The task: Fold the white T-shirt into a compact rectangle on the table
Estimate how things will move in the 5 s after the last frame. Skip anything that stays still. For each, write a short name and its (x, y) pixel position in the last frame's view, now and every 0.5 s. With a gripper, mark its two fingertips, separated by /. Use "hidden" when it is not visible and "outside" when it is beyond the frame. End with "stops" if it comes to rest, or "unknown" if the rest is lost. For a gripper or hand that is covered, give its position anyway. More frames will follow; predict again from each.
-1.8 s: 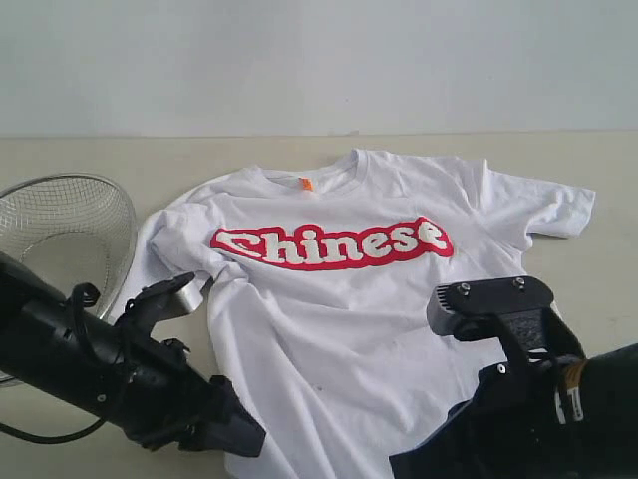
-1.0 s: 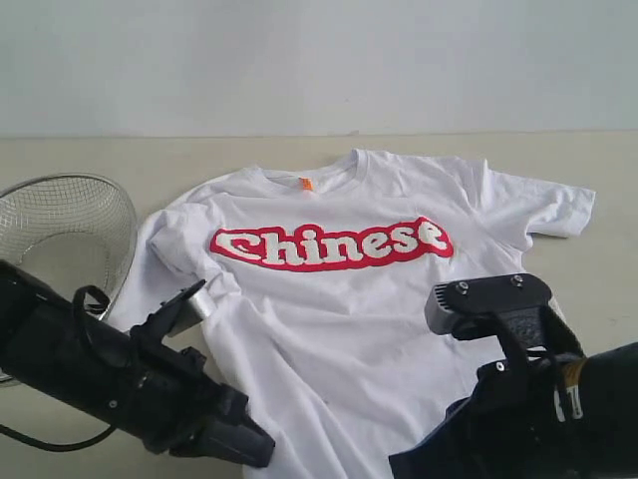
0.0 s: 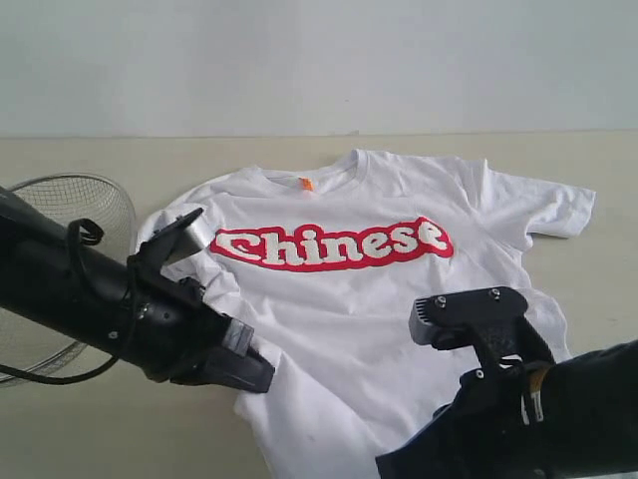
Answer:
robot's left gripper: (267, 382)/(271, 382) (316, 321)/(319, 321) (306, 347)/(337, 343) (297, 342)/(329, 346) (254, 359)/(283, 374) (252, 394)/(272, 413) (248, 389)/(265, 415) (256, 388)/(272, 416) (269, 401)/(270, 403) (267, 426)/(269, 427) (248, 459)/(250, 460)

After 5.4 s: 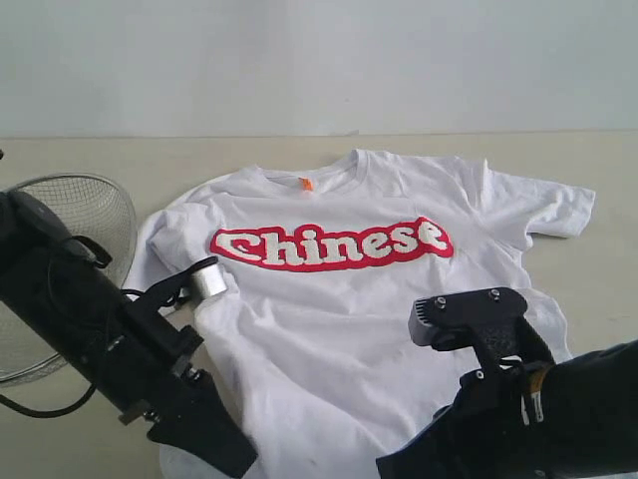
robot's left gripper: (253, 467)/(255, 468) (244, 468)/outside (195, 435)/(221, 447) (212, 422)/(222, 456) (223, 421)/outside (228, 453)/outside outside outside outside outside (236, 361)/(238, 361)
robot's right gripper: (423, 457)/(423, 457) (423, 457)/(423, 457) (423, 457)/(423, 457) (422, 455)/(422, 455) (422, 455)/(422, 455) (421, 454)/(422, 454) (419, 449)/(419, 449) (419, 448)/(419, 448) (419, 448)/(419, 448) (418, 447)/(418, 447) (486, 220)/(486, 220)

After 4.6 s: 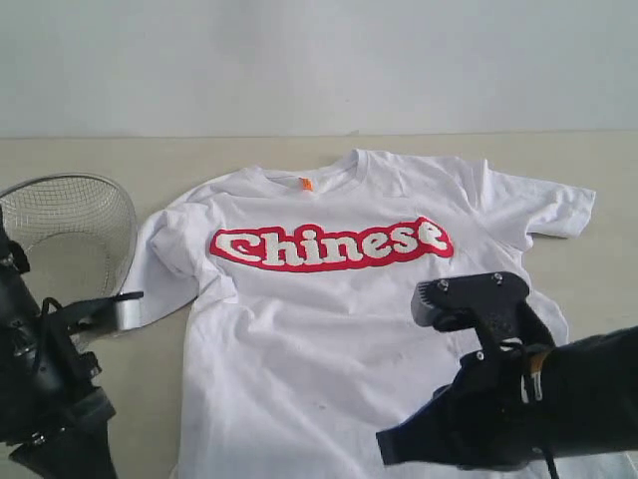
white T-shirt with red logo: (369, 319) (369, 319) (369, 319) (369, 319) (372, 319) (391, 316) (407, 315) stops
robot's left gripper: outside (243, 345)/(245, 345) (251, 332)/(252, 332) (257, 309)/(258, 309) (259, 297)/(260, 297) (259, 297)/(260, 296) (257, 278)/(259, 278) (220, 178)/(223, 177) (191, 241)/(194, 242) (213, 268)/(216, 269) (194, 269)/(198, 270)
robot's right gripper: (421, 437)/(421, 437) (500, 179)/(500, 179) (487, 169)/(487, 169) (486, 204)/(486, 204) (496, 203)/(496, 203) (542, 201)/(542, 201) (569, 202)/(569, 202) (549, 194)/(550, 194) (429, 180)/(429, 180) (406, 180)/(406, 180) (406, 179)/(406, 179)

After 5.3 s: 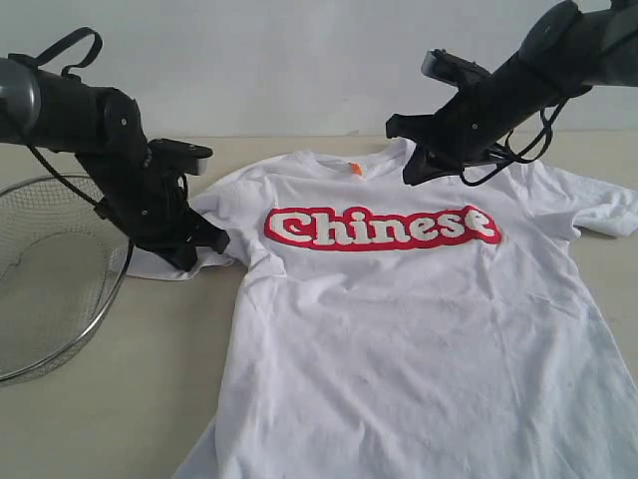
white T-shirt with red logo: (410, 314) (407, 313) (407, 313) (407, 313) (407, 313) (407, 313) (407, 313) (406, 313) (400, 314) (386, 317) (380, 318)
wire mesh basket: (45, 276) (20, 274) (10, 275) stops
robot's left gripper: (183, 267)/(186, 268) (145, 253)/(148, 254) (181, 221)/(184, 222) (157, 164)/(160, 164) (163, 298)/(167, 299) (199, 454)/(202, 457) (206, 465)/(210, 467) (203, 472)/(207, 473) outside outside outside
robot's right gripper: (405, 179)/(405, 179) (405, 180)/(405, 180) (405, 180)/(405, 180) (404, 182)/(404, 182) (401, 159)/(401, 159) (389, 186)/(389, 186) (329, 235)/(330, 235) (355, 320)/(355, 320) (373, 347)/(373, 347) (388, 365)/(388, 365) (389, 365)/(389, 365)

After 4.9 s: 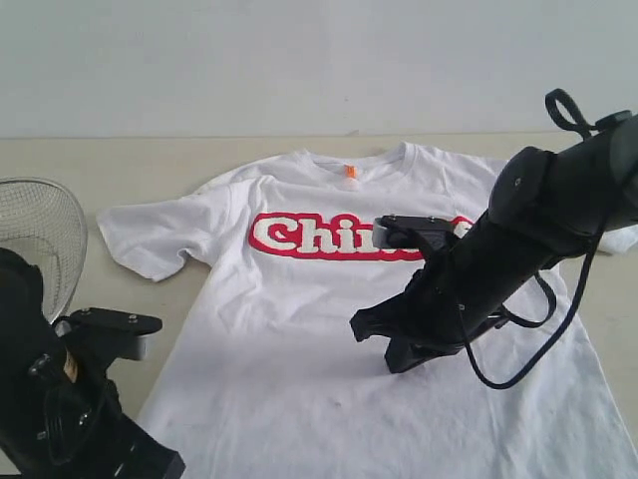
white T-shirt with red logo: (380, 318) (380, 318) (379, 318) (377, 319) (376, 319) (376, 319) (376, 319) (375, 319) (372, 319) (365, 319) (365, 319)
robot's left gripper: outside (154, 471)/(158, 473) outside outside (159, 445)/(163, 446) (175, 166)/(178, 167) (202, 188)/(205, 189) (199, 211)/(201, 211) (171, 196)/(173, 197) (192, 152)/(195, 153) (265, 170)/(268, 170)
robot's right gripper: (389, 365)/(389, 365) (384, 343)/(384, 343) (383, 348)/(383, 348) (383, 343)/(383, 343) (383, 342)/(383, 342) (383, 338)/(383, 338) (382, 337)/(382, 337) (382, 336)/(382, 336) (382, 335)/(382, 335) (382, 329)/(383, 329) (486, 253)/(486, 253)

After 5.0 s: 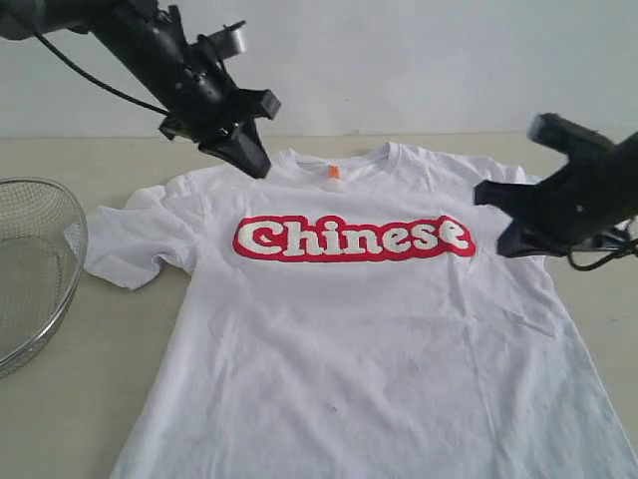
robot's left gripper: (273, 178)/(276, 178) (352, 319)/(355, 320) (325, 376)/(328, 377) (321, 372)/(324, 374) (321, 372)/(324, 374) (321, 372)/(324, 374) (328, 342)/(331, 343) stops
robot's right gripper: (499, 251)/(500, 251) (580, 220)/(584, 222) (589, 223)/(618, 246) (577, 226)/(603, 249) (594, 234)/(595, 235) (588, 194)/(589, 195) (473, 195)/(474, 195) (449, 199)/(454, 202) (441, 192)/(461, 201) (444, 181)/(457, 188) (468, 197)/(468, 197)

